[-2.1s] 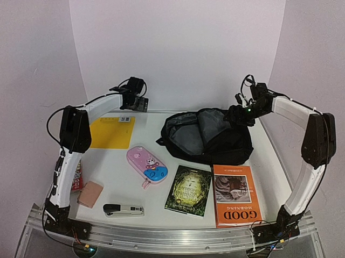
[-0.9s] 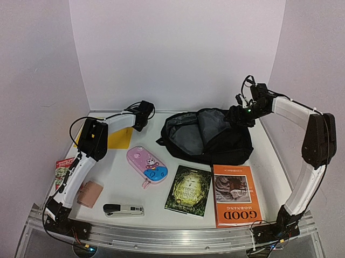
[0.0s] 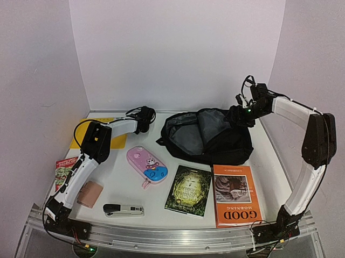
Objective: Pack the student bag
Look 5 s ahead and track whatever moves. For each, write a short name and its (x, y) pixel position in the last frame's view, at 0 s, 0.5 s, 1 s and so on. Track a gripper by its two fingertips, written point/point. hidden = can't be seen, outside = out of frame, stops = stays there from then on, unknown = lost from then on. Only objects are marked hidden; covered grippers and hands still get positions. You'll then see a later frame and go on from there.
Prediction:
yellow folder: (102, 133) (102, 133) (101, 133) (101, 133) (120, 123) (143, 114) (155, 108) (162, 104) (173, 117) (178, 130) (183, 135)
robot's left gripper: (125, 122)/(128, 125) (125, 122)/(127, 124) (123, 122)/(126, 125) (125, 124)/(125, 124) (144, 109)/(144, 109) (156, 97)/(156, 97) (165, 89)/(165, 89) (176, 77)/(176, 77) (187, 87)/(187, 87) (192, 96)/(192, 96) (192, 98)/(193, 99)
robot's right gripper: (225, 120)/(237, 124) (225, 120)/(237, 124) (225, 120)/(237, 124) (225, 119)/(237, 123) (223, 115)/(236, 120) (221, 112)/(233, 117) (223, 104)/(232, 106) (223, 94)/(230, 92) (214, 102)/(217, 92) (206, 118)/(205, 108) (202, 119)/(202, 117)

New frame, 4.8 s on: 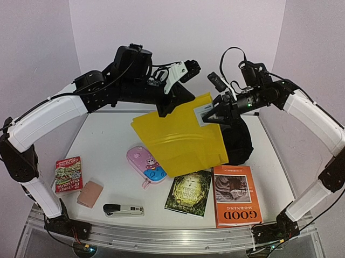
yellow folder: (180, 136) (189, 134) (199, 110) (212, 75) (209, 72) (205, 72) (191, 84) (173, 102) (157, 123) (155, 127) (156, 129)
robot's left gripper: (193, 98)/(193, 98) (170, 75)/(186, 90) (125, 74)/(146, 72) (159, 103)/(166, 90) (176, 93)/(177, 81) (185, 90)/(185, 82) (179, 96)/(179, 96) (151, 103)/(151, 103) (141, 125)/(141, 125) (139, 128)/(139, 128) (139, 128)/(139, 128)
robot's right gripper: (203, 119)/(202, 114) (203, 118)/(203, 117) (230, 66)/(231, 67) (238, 62)/(239, 64) (240, 62)/(240, 63) (236, 65)/(236, 67) (233, 70)/(232, 79) (225, 92)/(237, 97) (197, 117)/(211, 115) (197, 132)/(211, 126) (205, 134)/(207, 133)

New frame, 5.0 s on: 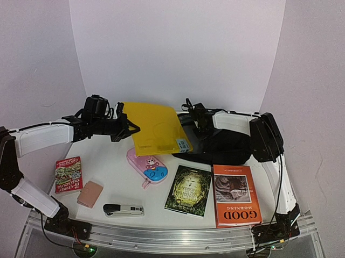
yellow folder: (156, 129) (161, 125) (165, 128) (169, 132) (170, 133) (174, 133) (190, 131) (198, 124) (199, 128) stops
black backpack: (206, 137) (205, 135) (204, 135) (203, 136) (200, 137) (198, 137) (195, 136) (197, 131) (198, 133) (202, 132) (203, 132)
robot's left gripper: (139, 129)/(139, 129) (140, 127)/(140, 127) (148, 132)/(148, 132) (146, 137)/(146, 137) (150, 142)/(150, 142) (155, 135)/(155, 135) (172, 132)/(172, 132) (182, 127)/(183, 126) (168, 130)/(181, 119) (156, 125)/(170, 121) (155, 125)/(167, 122)
robot's right gripper: (206, 133)/(206, 133) (205, 119)/(205, 119) (204, 115)/(204, 115) (206, 114)/(206, 114) (202, 117)/(202, 117) (198, 116)/(198, 116) (193, 116)/(193, 116) (196, 109)/(196, 109) (205, 109)/(205, 109) (205, 113)/(205, 113) (204, 115)/(205, 114)

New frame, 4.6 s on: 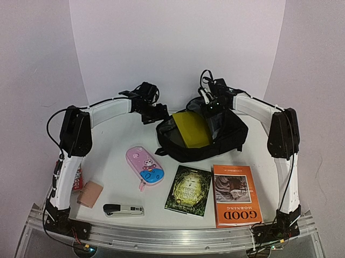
robot's left gripper: (155, 121)/(168, 118) (157, 128)/(167, 126) (168, 122)/(168, 122) (168, 115)/(168, 115) (162, 124)/(162, 124) (152, 122)/(163, 121) (189, 144)/(200, 145) (206, 171)/(215, 171) (211, 171)/(218, 170) (213, 171)/(219, 170) (219, 166)/(219, 166)
robot's right gripper: (205, 113)/(205, 113) (204, 114)/(205, 114) (204, 117)/(206, 117) (203, 120)/(209, 117) (194, 109)/(206, 106) (193, 118)/(207, 115) (244, 149)/(257, 144) (247, 173)/(256, 168) (243, 177)/(252, 174) (242, 177)/(251, 175) (244, 175)/(254, 173)

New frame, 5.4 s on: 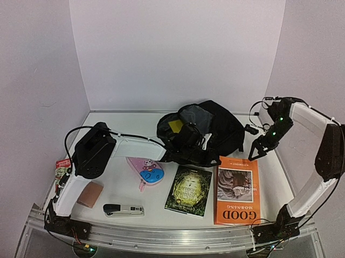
orange Good Morning book: (237, 191) (236, 188) (237, 180) (238, 160) (233, 123) (215, 113) (208, 101) (205, 102) (201, 104) (200, 105) (194, 109)
robot's left gripper: (220, 164)/(220, 164) (222, 156)/(222, 156) (224, 154)/(224, 154) (218, 138)/(226, 146) (176, 109)/(190, 113) (177, 132)/(186, 130) (183, 131)/(189, 127) (183, 122)/(185, 118) (178, 123)/(179, 118) (174, 118)/(173, 114) (173, 121)/(172, 120)
robot's right gripper: (250, 159)/(259, 154) (249, 147)/(253, 139) (240, 161)/(240, 153) (240, 137)/(241, 133) (245, 97)/(246, 95) (234, 87)/(236, 89) (231, 79)/(232, 82) (228, 84)/(229, 87) (226, 85)/(226, 89) (226, 86)/(226, 90) (224, 85)/(226, 95)

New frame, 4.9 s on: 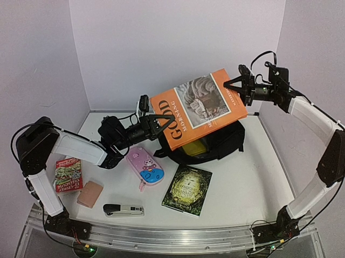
black backpack: (201, 133) (201, 133) (201, 133) (202, 133) (207, 131) (209, 131) (206, 131) (205, 131) (202, 132) stops
orange Good Morning book: (198, 109) (177, 109) (168, 120) (160, 132) (172, 139) (182, 134) (182, 138) (201, 126) (203, 132) (206, 129) (209, 126)
robot's left gripper: (174, 118)/(174, 117) (155, 117)/(155, 116) (145, 130)/(146, 129) (142, 136)/(143, 134) (155, 140)/(155, 138) (166, 134)/(166, 132) (167, 139)/(167, 137) (188, 127)/(189, 125) (178, 143)/(185, 135) (175, 142)/(184, 134) (184, 137)/(192, 130)
robot's right gripper: (225, 85)/(224, 94) (216, 97)/(228, 100) (204, 114)/(219, 112) (211, 115)/(211, 115) (208, 99)/(208, 99) (203, 103)/(203, 103) (200, 102)/(200, 102) stops

